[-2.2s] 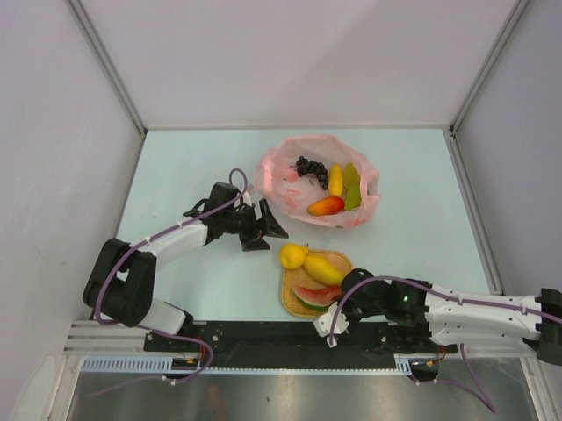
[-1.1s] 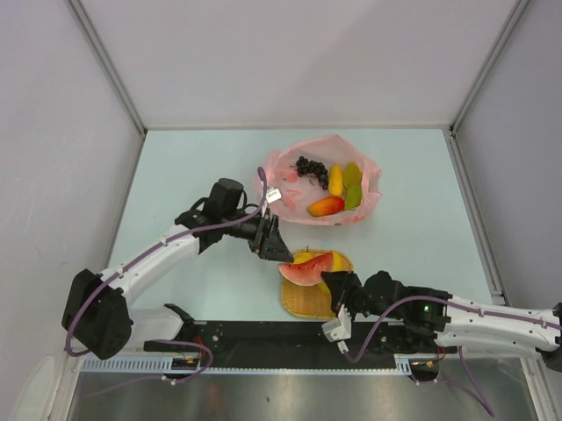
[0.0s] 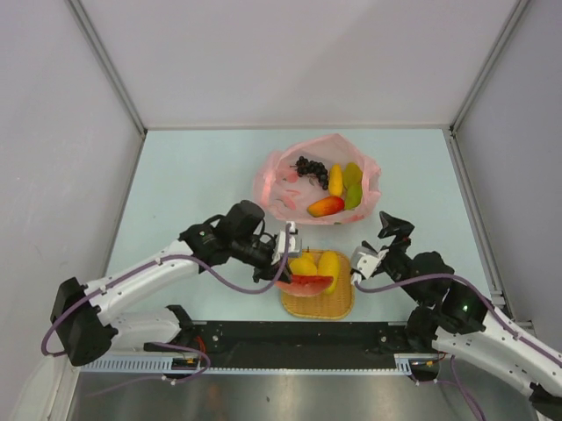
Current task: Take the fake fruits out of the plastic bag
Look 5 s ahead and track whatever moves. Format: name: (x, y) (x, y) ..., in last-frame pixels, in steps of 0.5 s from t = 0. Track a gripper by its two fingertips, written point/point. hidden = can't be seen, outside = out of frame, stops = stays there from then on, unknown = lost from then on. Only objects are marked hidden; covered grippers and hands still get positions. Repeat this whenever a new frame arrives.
pink plastic bag: (317, 180) (317, 180) (317, 180) (317, 180) (317, 180) (321, 177) (327, 174) (324, 176) (324, 179) (316, 195) (318, 192)
watermelon slice: (305, 285) (303, 302) (305, 305) (307, 301) stops
long yellow fruit: (335, 181) (335, 181) (335, 181) (335, 181) (335, 181) (334, 182) (332, 183) (328, 184) hidden hidden (328, 198)
red-orange mango: (326, 206) (326, 206) (326, 206) (326, 206) (326, 206) (324, 202) (321, 197) hidden hidden (305, 209) (306, 208)
dark grape bunch: (312, 171) (312, 171) (312, 171) (312, 171) (312, 171) (309, 176) (305, 182) hidden (301, 193) (306, 194) (306, 192)
robot's left gripper: (292, 279)/(292, 279) (292, 295)/(292, 295) (297, 295)/(292, 304) (295, 285)/(288, 302) (269, 213)/(275, 241) (250, 174)/(272, 188) (283, 191)/(283, 191) (300, 180)/(300, 180) (288, 194)/(288, 194) (268, 229)/(268, 229) (269, 227)/(269, 227)
robot's right gripper: (363, 241)/(378, 213) (373, 242)/(391, 215) (372, 245)/(388, 220) (369, 243)/(386, 217) (343, 214)/(365, 185) (309, 202)/(325, 184) (328, 190)/(347, 178) (342, 187)/(361, 177) (318, 200)/(335, 186) (328, 220)/(342, 205) (326, 200)/(343, 186)

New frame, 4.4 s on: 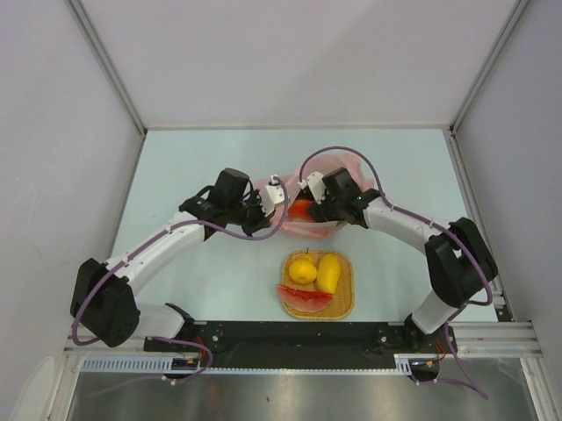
pink plastic bag: (316, 196) (317, 192) (315, 190) (315, 183) (315, 177) (316, 172) (319, 172) (320, 174) (320, 178) stops
long yellow fruit: hidden (328, 198) hidden hidden (328, 172) (346, 242) (355, 246) (355, 256) (353, 267) (349, 273) (339, 279)
robot's left gripper: (270, 224)/(270, 224) (269, 228)/(269, 228) (269, 226)/(269, 226) (276, 210)/(276, 210) (288, 163)/(288, 163) (289, 161)/(289, 161) (286, 167)/(286, 167) (283, 174)/(283, 174) (277, 184)/(277, 184) stops
robot's right gripper: (324, 225)/(338, 209) (328, 199)/(346, 185) (322, 201)/(337, 189) (321, 179)/(328, 171) (328, 170)/(335, 160) (349, 257)/(352, 247) (352, 257)/(359, 251) (352, 252)/(363, 251) (350, 273)/(362, 272) (342, 274)/(354, 273) (332, 283)/(353, 280)

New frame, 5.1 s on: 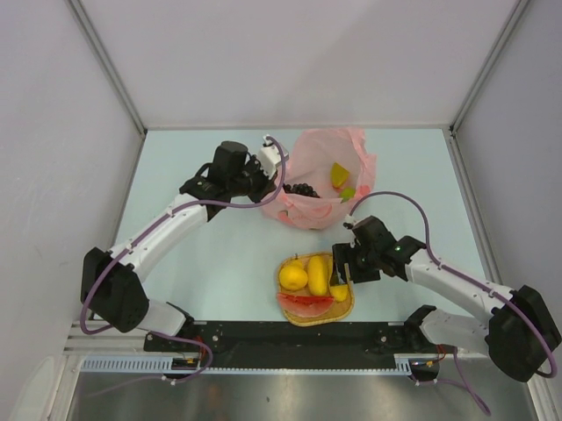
pink plastic bag: (320, 179) (320, 179) (321, 179) (316, 171) (325, 112) (340, 126) (348, 179) stops
red-orange mango: hidden hidden hidden hidden hidden hidden (329, 196) (333, 188) (333, 186) (330, 184) (329, 179)
green pear: (348, 196) hidden (348, 196) hidden (348, 96) (361, 144) (373, 193) hidden hidden hidden (361, 190)
yellow-green starfruit: (339, 175) (339, 175) (339, 175) hidden (331, 89) hidden hidden hidden hidden hidden hidden
robot's left gripper: (275, 187)/(275, 187) (277, 189)/(277, 189) (280, 195)/(280, 195) (285, 169)/(285, 169) (292, 72)/(292, 72) (320, 143)/(320, 143) (305, 204)/(305, 204) (304, 203)/(304, 203) (301, 200)/(301, 200) (302, 191)/(302, 191) (303, 189)/(303, 189)
robot's right gripper: (332, 283)/(353, 280) (326, 227)/(345, 221) (335, 152)/(362, 137) (363, 145)/(372, 139) (378, 49)/(378, 49) (403, 130)/(403, 130) (385, 186)/(412, 174) (354, 191)/(359, 187) (350, 196)/(362, 185) (340, 185)/(350, 170) (324, 181)/(333, 166)

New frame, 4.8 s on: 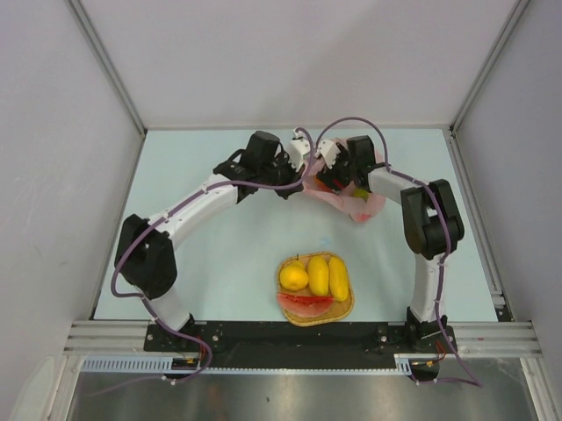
pink plastic bag: (344, 179) (345, 176) (341, 175) (340, 174) (338, 178) (337, 183) (335, 186) (334, 186) (332, 184) (336, 187) (331, 188)
red-orange mango: (328, 182) (331, 173) (347, 193) (337, 266) (311, 279) (300, 287) (304, 289) (307, 290) stops
robot's left gripper: (303, 188)/(303, 188) (302, 187)/(302, 187) (301, 175)/(301, 175) (294, 179)/(294, 179) (286, 186)/(286, 186) (281, 193)/(281, 193) (281, 195)/(281, 195) (282, 195)/(282, 195) (285, 192)/(286, 192) (291, 192)/(291, 192) (296, 201)/(296, 201)
robot's right gripper: (326, 185)/(337, 166) (330, 177)/(337, 166) (346, 201)/(352, 186) (337, 279)/(335, 260) (308, 286)/(308, 269) (296, 292)/(299, 276) (301, 296)/(304, 280) (303, 300)/(308, 275) (302, 252)/(307, 240) (329, 196)/(335, 190) (346, 201)/(353, 181)

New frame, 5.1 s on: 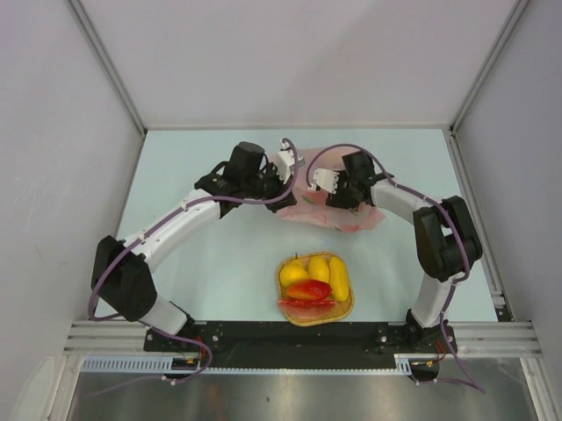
red-orange mango: (308, 290) (308, 290) (308, 290) (308, 290) (308, 290) (308, 290) (302, 291) (298, 292) (295, 293) stops
green pear: hidden hidden hidden (343, 247) (352, 306) (351, 311) (346, 307) (342, 305) stops
robot's left gripper: (296, 201)/(297, 202) (301, 202)/(301, 202) (303, 196)/(303, 196) (299, 192)/(299, 192) (294, 191)/(294, 191) (292, 192)/(292, 192) (292, 194)/(292, 194) (293, 195)/(293, 195) (294, 196)/(294, 196) (295, 199)/(295, 199) (296, 193)/(296, 193)
robot's right gripper: (347, 202)/(351, 181) (348, 195)/(350, 178) (341, 194)/(347, 176) (334, 228)/(337, 210) (351, 310)/(345, 289) (352, 319)/(345, 299) (344, 311)/(338, 292) (341, 310)/(335, 290) (350, 316)/(341, 285) (334, 256)/(342, 221) (342, 206)/(353, 193)

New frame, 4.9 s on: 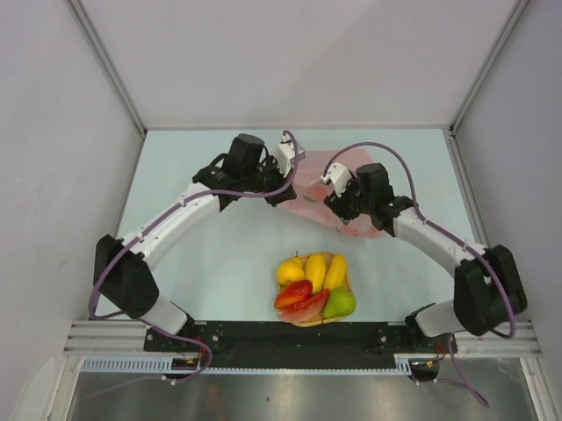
pink plastic bag: (332, 191) (339, 194) (329, 192) (323, 190) (320, 190) (321, 188) (324, 187) (323, 189) (322, 184) (322, 172) (321, 166)
yellow-green starfruit: hidden (336, 175) hidden (325, 182) hidden hidden (322, 179) (323, 176) hidden (308, 165) (309, 165)
dark grape bunch: hidden (313, 174) (314, 184) (304, 185) (301, 185) (300, 184) (300, 183) (300, 182) (300, 182) (302, 179) hidden
robot's left gripper: (296, 196)/(296, 196) (288, 192)/(288, 192) (286, 192)/(286, 192) (279, 181)/(279, 181) (277, 153)/(277, 153) (278, 160)/(278, 160) (275, 162)/(275, 162) (274, 157)/(274, 157) (281, 161)/(281, 161) (287, 168)/(287, 168) (287, 165)/(287, 165)
robot's right gripper: (334, 210)/(345, 194) (347, 230)/(358, 216) (327, 199)/(336, 184) (328, 188)/(336, 174) (322, 186)/(326, 176) (326, 192)/(335, 164) (320, 213)/(324, 184) (324, 205)/(325, 195) (327, 201)/(332, 183) (321, 181)/(323, 177) (326, 168)/(327, 165)

